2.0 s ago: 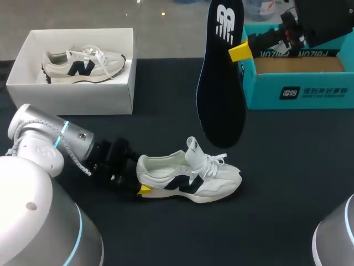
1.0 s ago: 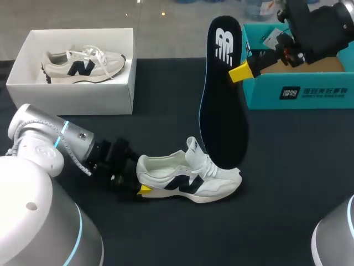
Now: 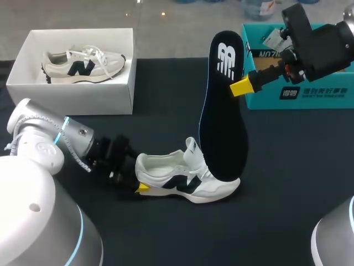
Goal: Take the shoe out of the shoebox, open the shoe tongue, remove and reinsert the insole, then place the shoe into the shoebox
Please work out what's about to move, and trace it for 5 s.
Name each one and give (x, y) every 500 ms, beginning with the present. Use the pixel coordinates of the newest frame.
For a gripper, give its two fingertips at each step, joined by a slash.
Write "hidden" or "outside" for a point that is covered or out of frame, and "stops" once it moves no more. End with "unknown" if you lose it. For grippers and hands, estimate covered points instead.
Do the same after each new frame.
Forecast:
robot's left gripper: (152, 167)/(149, 189) (152, 167)/(147, 189) (149, 169)/(145, 191) (142, 165)/(138, 187) (136, 160)/(132, 183) (131, 159)/(130, 182) (133, 155)/(131, 179) (141, 153)/(139, 178) (139, 154)/(138, 179) (140, 154)/(139, 179) (149, 145)/(148, 170)

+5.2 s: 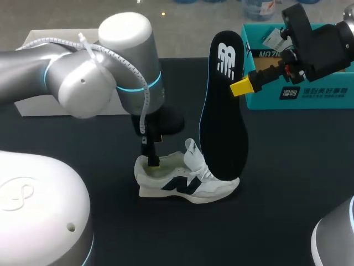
white sneaker: (186, 177) (186, 177) (185, 177) (183, 176) (180, 170) (176, 164) (175, 159) (182, 156) (187, 159) (191, 165) (194, 169)
robot's left gripper: (157, 143)/(155, 167) (177, 144)/(176, 166) (179, 156)/(179, 162) (175, 162)/(175, 163) (171, 154)/(171, 156) (176, 141)/(175, 142) (176, 141)/(174, 141) (184, 136)/(183, 136) (193, 142)/(191, 142) (200, 151)/(198, 150) (216, 154)/(201, 152)

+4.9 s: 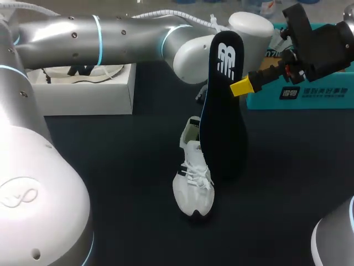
black and blue insole: (224, 110) (224, 110) (224, 110) (224, 108) (231, 102) (256, 96) (282, 89) (282, 85) (296, 79) (289, 62) (279, 59)
robot's left gripper: (211, 156)/(201, 154) (230, 128)/(201, 128) (236, 112)/(205, 115) (237, 111)/(206, 114) (237, 83)/(208, 96) (231, 56)/(209, 80) (237, 43)/(222, 72) (236, 42)/(223, 71) (236, 38)/(231, 67) (244, 36)/(241, 65) (258, 48)/(253, 73)
robot's right gripper: (233, 91)/(233, 91) (233, 91)/(233, 91) (232, 91)/(233, 91) (232, 91)/(233, 91) (238, 82)/(238, 82) (273, 80)/(273, 80) (295, 68)/(295, 68) (295, 65)/(295, 65) (308, 59)/(308, 60) (299, 42)/(298, 43) (286, 41)/(286, 42)

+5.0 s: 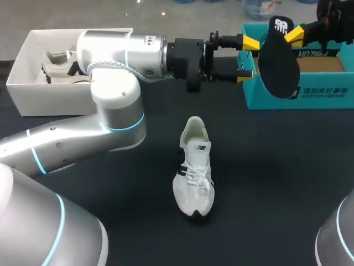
black and blue insole: (279, 59) (271, 59) (272, 57) (270, 54) (260, 50) (252, 48) (244, 45) (243, 49) (242, 49) (241, 47) (240, 45)
robot's left gripper: (258, 48)/(253, 73) (270, 48)/(265, 71) (265, 59)/(264, 67) (267, 63)/(267, 65) (253, 57)/(253, 58) (243, 53)/(243, 55) (240, 51)/(240, 53) (238, 55)/(237, 57) (236, 55)/(236, 57) (234, 48)/(234, 51) (236, 47)/(235, 49)
robot's right gripper: (286, 41)/(286, 42) (273, 42)/(273, 43) (273, 39)/(273, 40) (275, 33)/(274, 38) (294, 26)/(290, 48) (299, 34)/(296, 58) (297, 34)/(294, 60) (290, 30)/(285, 55) stops

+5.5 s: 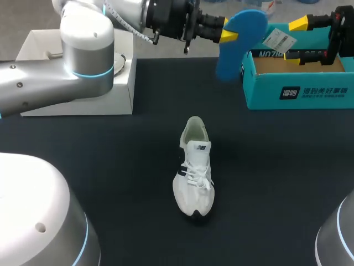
black and blue insole: (240, 43) (239, 45) (239, 46) (240, 51) (243, 56) (246, 62) (246, 63) (245, 60) stops
robot's left gripper: (237, 33)/(237, 36) (238, 30)/(237, 31) (235, 33)/(235, 33) (234, 36)/(235, 35) (235, 45)/(235, 43) (239, 47)/(239, 45) (240, 46)/(240, 44) (239, 42)/(239, 40) stops
robot's right gripper: (288, 30)/(284, 55) (288, 30)/(284, 55) (288, 30)/(284, 55) (288, 29)/(284, 55) (288, 29)/(284, 55) (288, 30)/(284, 55) (288, 28)/(284, 54) (272, 0)/(282, 33) (262, 9)/(285, 35) (256, 8)/(285, 28) (244, 13)/(276, 23)

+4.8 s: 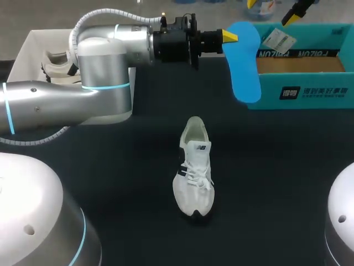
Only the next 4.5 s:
robot's right gripper: (249, 9)/(279, 24) (236, 14)/(270, 22) (229, 22)/(267, 23) (226, 24)/(265, 24) (226, 12)/(264, 15) (245, 18)/(278, 28) (257, 26)/(280, 46) (274, 35)/(283, 57) (279, 42)/(278, 66) (282, 44)/(279, 67)

